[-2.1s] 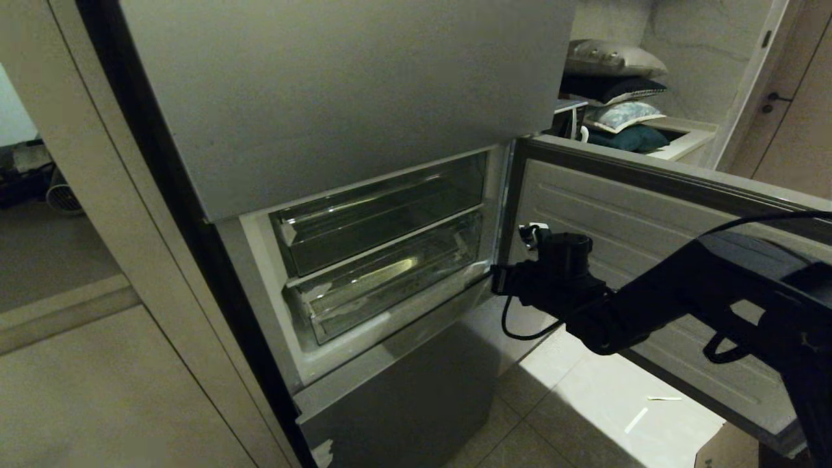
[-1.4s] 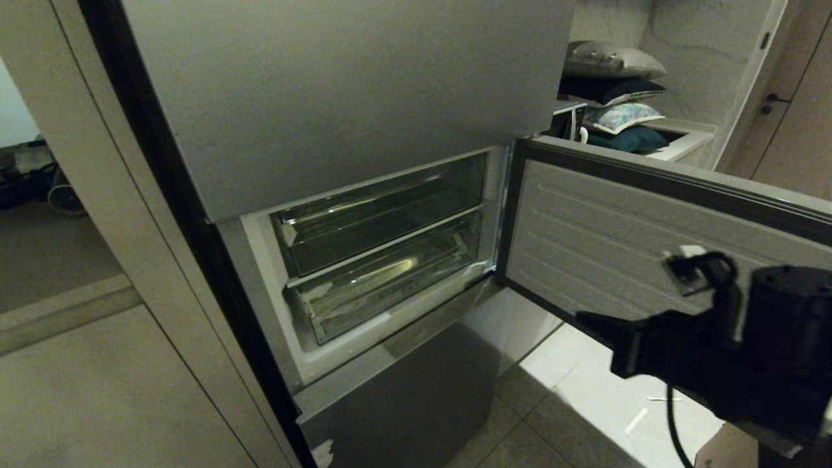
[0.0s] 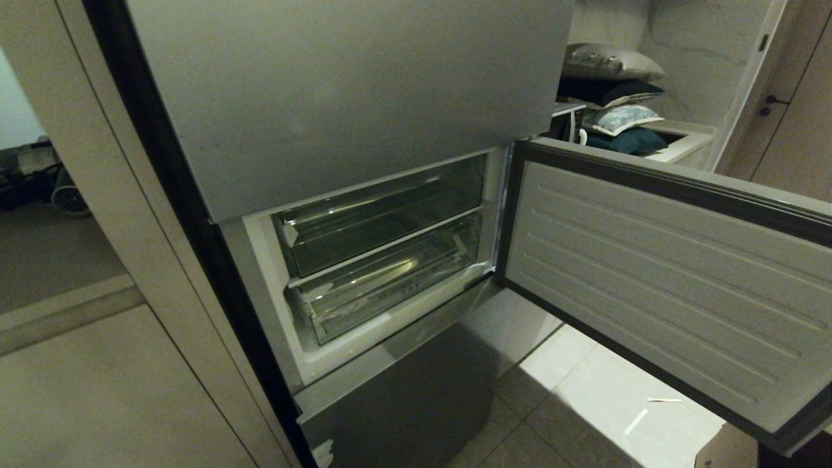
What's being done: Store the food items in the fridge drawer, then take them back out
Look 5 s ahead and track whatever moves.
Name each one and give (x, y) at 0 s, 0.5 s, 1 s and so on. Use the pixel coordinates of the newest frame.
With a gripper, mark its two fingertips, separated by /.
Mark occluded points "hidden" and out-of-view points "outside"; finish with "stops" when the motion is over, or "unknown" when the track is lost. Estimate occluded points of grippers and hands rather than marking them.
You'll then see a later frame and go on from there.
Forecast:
silver fridge door with tape: (680, 268) (680, 268) (672, 261) (662, 252) (653, 243) (638, 230) stops

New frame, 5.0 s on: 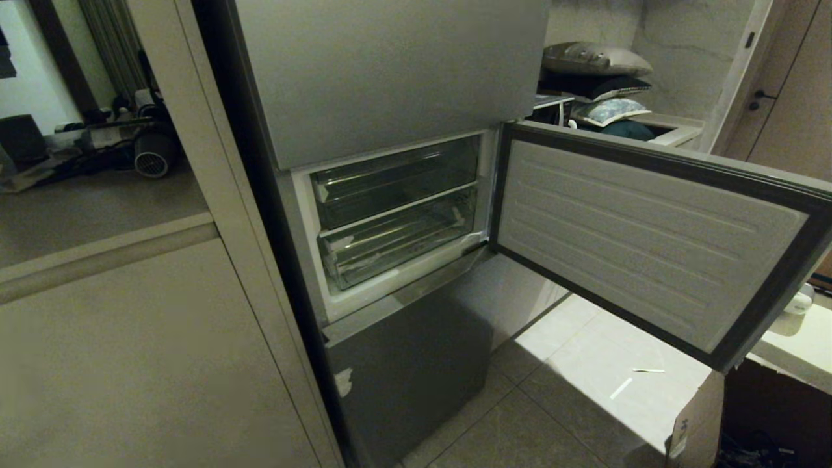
silver fridge door with tape: (638, 230) (638, 230) (638, 230) (639, 234) (641, 242) (628, 256) (583, 269) (501, 275) (435, 247) (418, 237) (409, 229)
black robot gripper: outside outside outside outside outside (757, 287)/(761, 281) (662, 269)/(666, 263) (531, 244)/(534, 238) (449, 209)/(452, 205) (465, 204)/(469, 199) (496, 203)/(501, 198)

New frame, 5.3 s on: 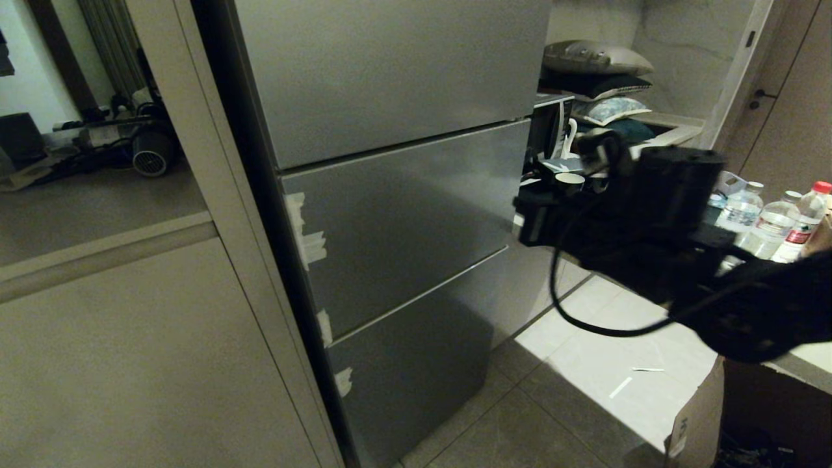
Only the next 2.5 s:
black robot gripper: (512, 203)/(517, 198) (749, 272)/(755, 265) outside outside outside outside

